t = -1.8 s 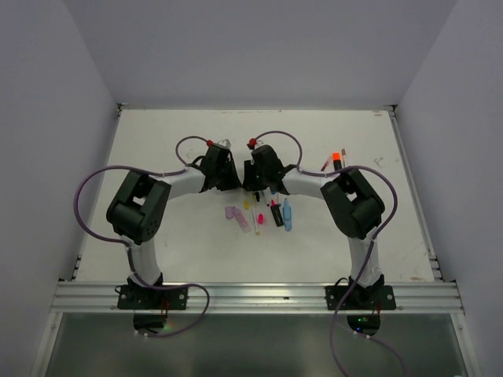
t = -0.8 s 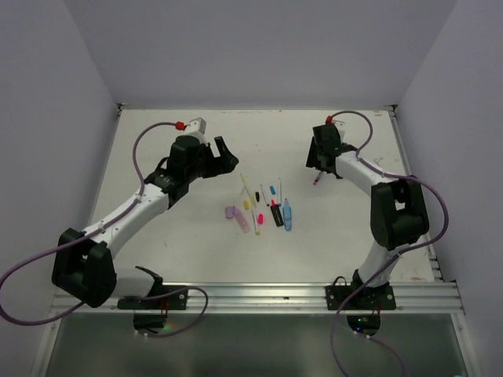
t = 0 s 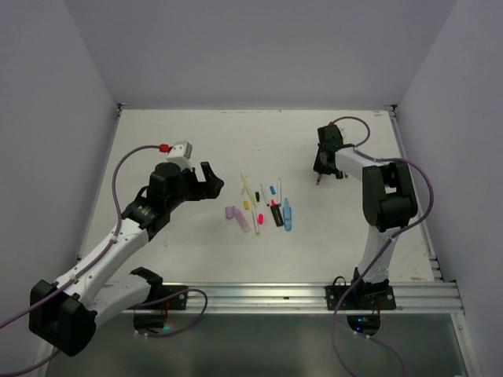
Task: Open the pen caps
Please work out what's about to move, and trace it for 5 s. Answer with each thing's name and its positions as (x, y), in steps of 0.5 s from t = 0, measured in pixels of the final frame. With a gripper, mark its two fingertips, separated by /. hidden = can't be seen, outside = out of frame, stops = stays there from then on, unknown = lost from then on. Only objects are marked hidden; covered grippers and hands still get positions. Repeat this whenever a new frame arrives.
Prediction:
red pen: (321, 174) (276, 170) (246, 186) (243, 187) (241, 187) (240, 186) (245, 188) (270, 197) (293, 186) (271, 169) (263, 179)
clear pen cap: hidden (272, 159) (237, 172) (235, 171) (233, 171) (232, 170) (233, 165) (219, 132) (260, 173) (257, 174) (256, 177)
robot's left gripper: (197, 183)/(222, 182) (213, 180)/(235, 180) (224, 163)/(240, 162) (230, 163)/(238, 161) (235, 164)/(237, 164) (235, 164)/(236, 163) (232, 152)/(233, 152) (214, 114)/(215, 114) (262, 167)/(263, 167) (260, 170)/(261, 170) (252, 172)/(259, 171)
robot's right gripper: (320, 171)/(321, 172) (282, 174)/(282, 174) (246, 185)/(247, 184) (239, 188)/(240, 187) (238, 188)/(243, 184) (229, 189)/(234, 185) (237, 195)/(238, 194) (261, 209)/(263, 208) (289, 185)/(291, 184) (268, 168)/(270, 168) (260, 175)/(266, 174)

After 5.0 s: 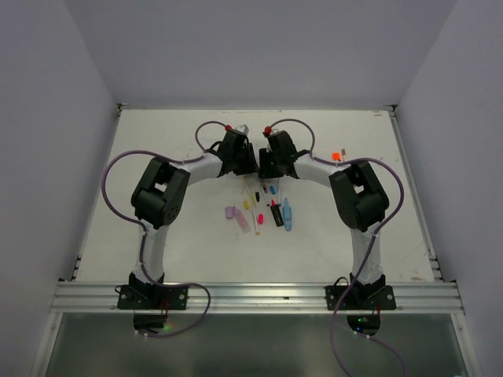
black highlighter with orange tip: (338, 167) hidden (338, 167) (336, 166) (320, 167) (268, 174) (251, 183) (250, 182) (249, 183) stops
orange highlighter cap: (336, 156) hidden hidden hidden hidden (263, 162) (245, 170) stops
robot's left gripper: (252, 172)/(259, 170) (241, 163)/(257, 160) (212, 165)/(237, 162) (200, 185)/(226, 183) (208, 184)/(232, 183) (225, 166)/(247, 165) (235, 165)/(248, 164) (243, 163)/(246, 163) (242, 167)/(245, 167) (245, 170)/(246, 172) (246, 170)/(248, 172)
robot's right gripper: (260, 175)/(267, 174) (285, 150)/(304, 150) (327, 161)/(344, 165) (330, 169)/(342, 172) (323, 169)/(327, 170) (262, 176)/(267, 174) (249, 184)/(253, 182) (246, 183)/(251, 180) (240, 192)/(252, 181) (238, 197)/(243, 186) (238, 194)/(239, 192)

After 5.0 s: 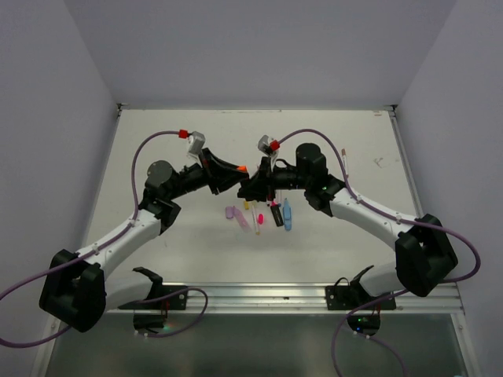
black highlighter with orange tip: (247, 185) (258, 228) (284, 189) (296, 184) (300, 190) stops
orange highlighter cap: (242, 170) (225, 124) (253, 143) (276, 172) (286, 191) stops
white marker with brown tip: (345, 164) (345, 164) (345, 164) (345, 164) (345, 164) (345, 164) (345, 164) (347, 164) (328, 163) (290, 168) (264, 182)
brown marker cap: (343, 152) (343, 152) (343, 152) (343, 152) (343, 152) (343, 152) hidden hidden hidden (286, 154) (259, 167)
robot's left gripper: (246, 169)/(248, 172) (230, 122)/(232, 125) (251, 142)/(254, 143) (287, 181)/(290, 181) (281, 190)/(289, 190) (270, 172)/(287, 172) (228, 170)/(254, 171) (214, 187)/(239, 188) (216, 190)/(241, 191) (235, 169)/(258, 170) (246, 162)/(264, 160)
robot's right gripper: (238, 195)/(239, 192) (254, 238)/(255, 236) (281, 194)/(283, 193) (297, 189)/(300, 188) (294, 192)/(301, 192) (301, 175)/(322, 176) (337, 164)/(358, 171) (339, 164)/(350, 168) (331, 170)/(334, 170) (284, 165)/(286, 165) (261, 181)/(263, 179)

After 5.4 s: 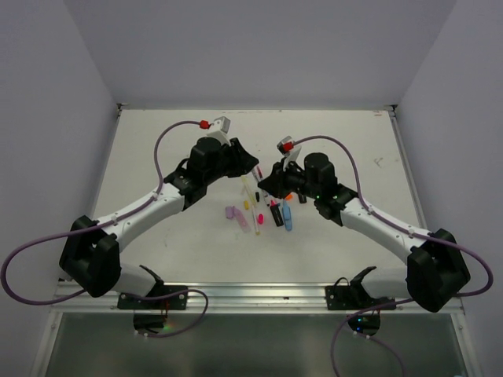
white marker with brown tip: (260, 182) (255, 182) (258, 183) (260, 185) (259, 188) (266, 210) (284, 184) (286, 176) (282, 183) stops
brown marker cap: hidden hidden hidden hidden hidden hidden (257, 159) (268, 169) (271, 174) stops
robot's left gripper: (250, 161)/(257, 160) (255, 160)/(256, 160) (258, 162)/(259, 162) (257, 160)/(258, 160) (254, 162)/(255, 162) (204, 100)/(205, 100) (250, 144)/(252, 144) (272, 166)/(274, 166) (272, 175)/(276, 174) (266, 170)/(276, 169) (209, 118)/(238, 115)
robot's right gripper: (259, 183)/(261, 182) (251, 188)/(261, 180) (248, 189)/(250, 187) (251, 191)/(253, 189) (250, 194)/(251, 192) (261, 230)/(262, 229) (279, 188)/(281, 188) (283, 184)/(286, 184) (279, 186)/(284, 186) (277, 177)/(290, 176) (317, 146)/(348, 146)

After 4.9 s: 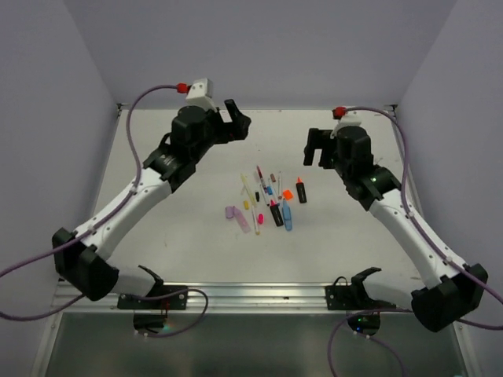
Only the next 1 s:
robot's left gripper: (222, 122)/(249, 120) (136, 132)/(171, 126) (112, 158)/(147, 149)
robot's right gripper: (307, 149)/(336, 148) (380, 152)/(417, 160) (384, 167)/(423, 174)

